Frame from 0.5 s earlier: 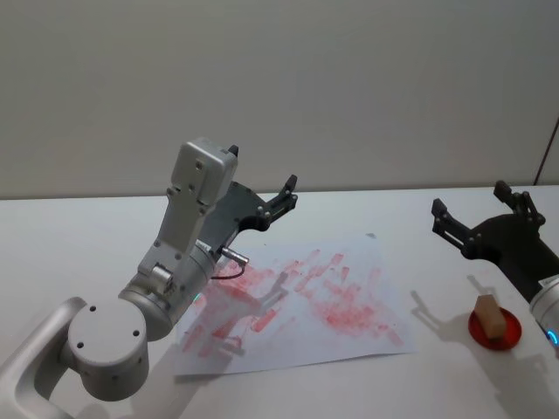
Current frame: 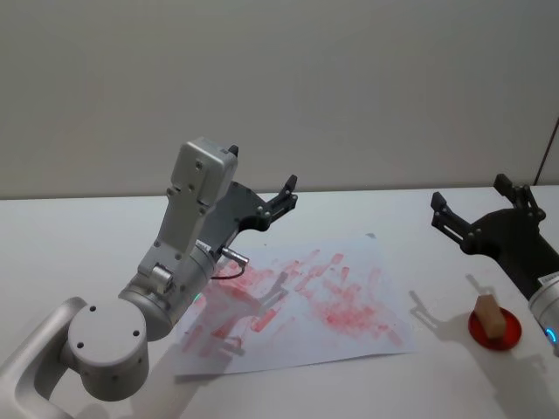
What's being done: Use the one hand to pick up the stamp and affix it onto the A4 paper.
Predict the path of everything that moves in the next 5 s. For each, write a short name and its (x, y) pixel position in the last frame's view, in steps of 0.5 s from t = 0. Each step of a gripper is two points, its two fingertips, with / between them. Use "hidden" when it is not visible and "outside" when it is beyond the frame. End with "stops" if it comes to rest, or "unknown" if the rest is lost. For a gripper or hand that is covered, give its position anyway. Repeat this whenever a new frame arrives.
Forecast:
wooden stamp: (490, 316) (490, 316) (490, 316) (490, 316) (490, 316) (490, 316) (491, 316) (491, 315) (486, 308) (456, 273) (414, 244)
robot's right gripper: (436, 200)/(495, 182) (436, 200)/(495, 182) (455, 216)/(515, 200) (490, 272)/(552, 260) (477, 304)/(536, 291) (471, 323)/(529, 309) (472, 324)/(520, 312) (485, 322)/(506, 316) (489, 319)/(502, 316) (470, 284)/(482, 279) (415, 252)/(427, 246)

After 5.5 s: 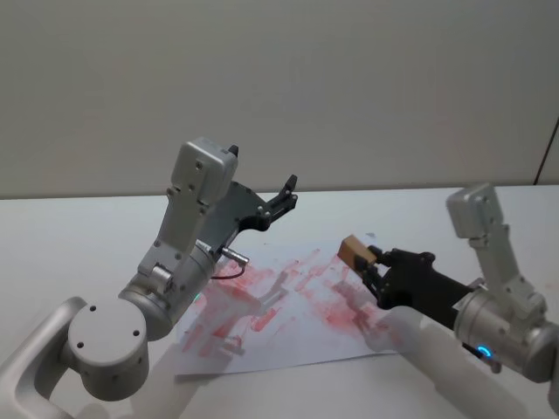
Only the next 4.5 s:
wooden stamp: (356, 255) (344, 292) (341, 288) (366, 260) (397, 227) (463, 256) (494, 291) (498, 305) (498, 313) (499, 320)
robot's right gripper: (358, 262)/(368, 256) (345, 297)/(353, 290) (343, 299)/(351, 292) (343, 255)/(352, 247) (391, 226)/(402, 219) (466, 261)/(478, 256) (497, 300)/(509, 297) (497, 317)/(509, 313) (488, 325)/(513, 318) (476, 331)/(524, 317)

